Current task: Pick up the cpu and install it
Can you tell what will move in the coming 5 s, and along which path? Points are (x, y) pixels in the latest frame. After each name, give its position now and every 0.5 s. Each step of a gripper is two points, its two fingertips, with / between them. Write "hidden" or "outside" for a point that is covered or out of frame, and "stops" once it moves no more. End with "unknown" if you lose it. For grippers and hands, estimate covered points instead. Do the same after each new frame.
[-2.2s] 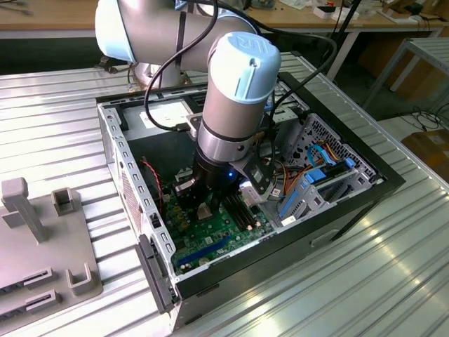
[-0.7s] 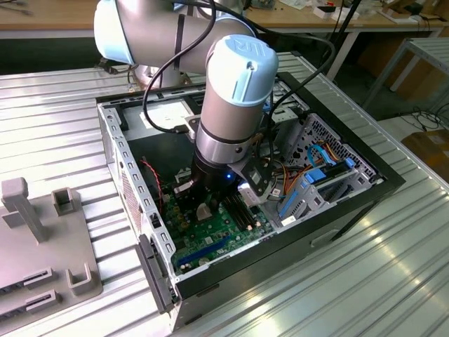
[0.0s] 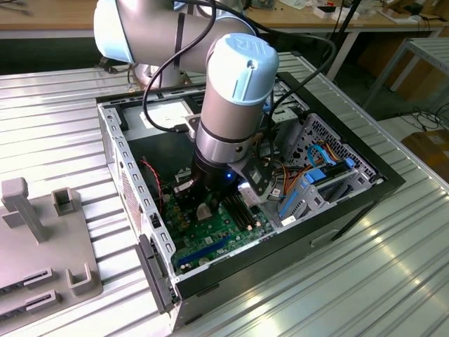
gripper: (212, 208)/(192, 215) (213, 206)/(193, 214) (213, 206)/(193, 214) (213, 205)/(193, 213) (214, 202)/(193, 210) (212, 203)/(195, 209) (206, 206)/(201, 208) stops

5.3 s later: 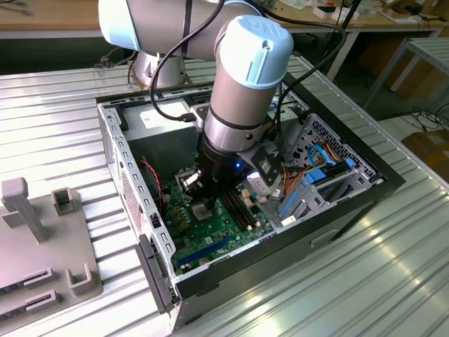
gripper: (208, 205)/(207, 205) (211, 203)/(211, 203) (213, 194)/(213, 194) (214, 191)/(213, 191) (214, 191)/(213, 191) (220, 189)/(219, 189) stops

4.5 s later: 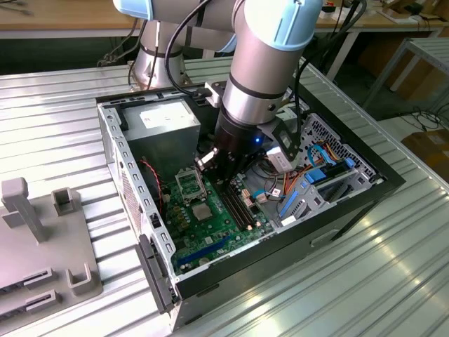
gripper: (222, 188)/(221, 188) (222, 188)/(221, 188) (222, 188)/(221, 188) (223, 187)/(223, 187) (226, 186)/(226, 186) (227, 182)/(227, 182) (227, 180)/(227, 180) stops

